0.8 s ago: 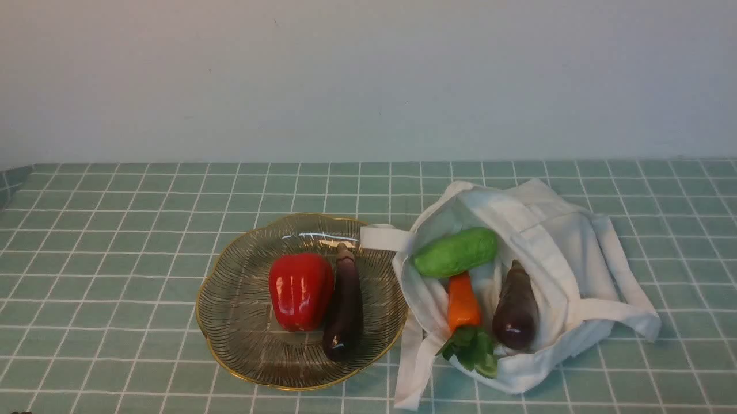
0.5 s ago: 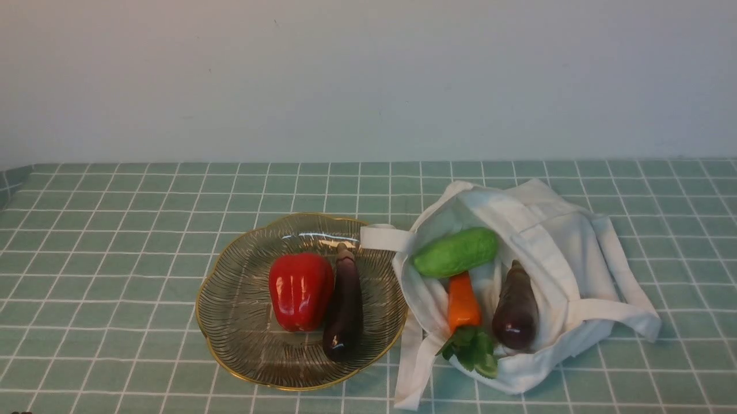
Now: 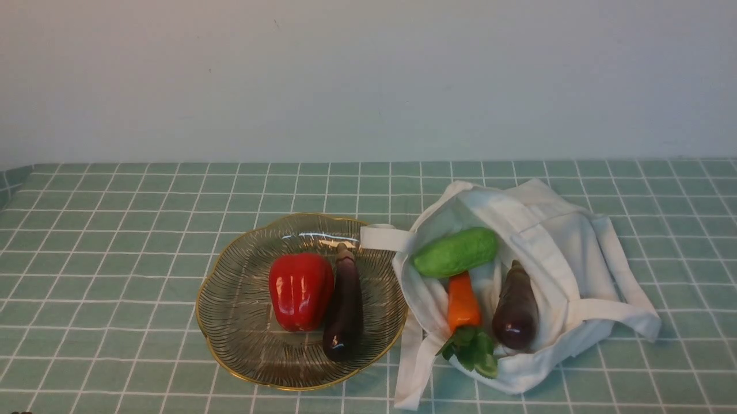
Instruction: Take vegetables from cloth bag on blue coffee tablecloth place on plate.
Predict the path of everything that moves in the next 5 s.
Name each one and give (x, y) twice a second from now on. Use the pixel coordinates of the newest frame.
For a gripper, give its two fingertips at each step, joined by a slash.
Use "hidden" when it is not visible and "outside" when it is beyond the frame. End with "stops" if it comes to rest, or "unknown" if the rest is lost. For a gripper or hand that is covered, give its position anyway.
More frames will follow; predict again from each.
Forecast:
plump purple eggplant: (516, 309) (516, 309) (516, 309) (516, 309) (516, 309) (516, 309) (516, 309) (517, 309) (488, 299) (452, 286) (416, 276)
orange carrot with leaves: (466, 324) (466, 324) (466, 324) (466, 324) (466, 324) (466, 324) (466, 324) (466, 324) (470, 330) (475, 337) (479, 343)
white cloth bag: (516, 285) (516, 285) (516, 285) (516, 285) (516, 285) (516, 285) (516, 285) (516, 285) (518, 290) (521, 296) (523, 300)
robot's right gripper: outside outside outside outside outside (553, 329)/(569, 328) (502, 301)/(554, 305) (489, 330)/(543, 342) (505, 336)/(544, 341) (532, 306)/(575, 308) (406, 312)/(440, 308)

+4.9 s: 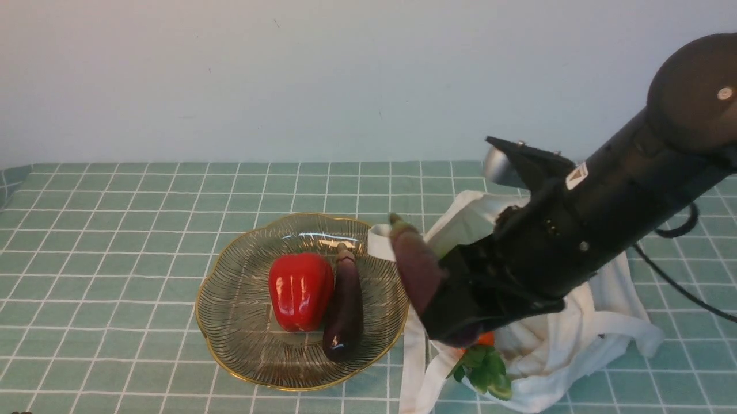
plump purple eggplant: (424, 276) (386, 278) (348, 279) (364, 275) stops
slender dark eggplant: (343, 307) (343, 307) (343, 307) (345, 307) (336, 311) (329, 313) stops
red bell pepper: (301, 291) (301, 291) (301, 291) (298, 291) (290, 292) stops
robot's right gripper: (442, 326)/(478, 324) (339, 305)/(372, 302) (332, 306)/(373, 301) (303, 248)/(360, 236) (375, 79)/(393, 75) outside (664, 231)/(664, 231) (664, 229)/(664, 229) (721, 295)/(721, 295) outside outside

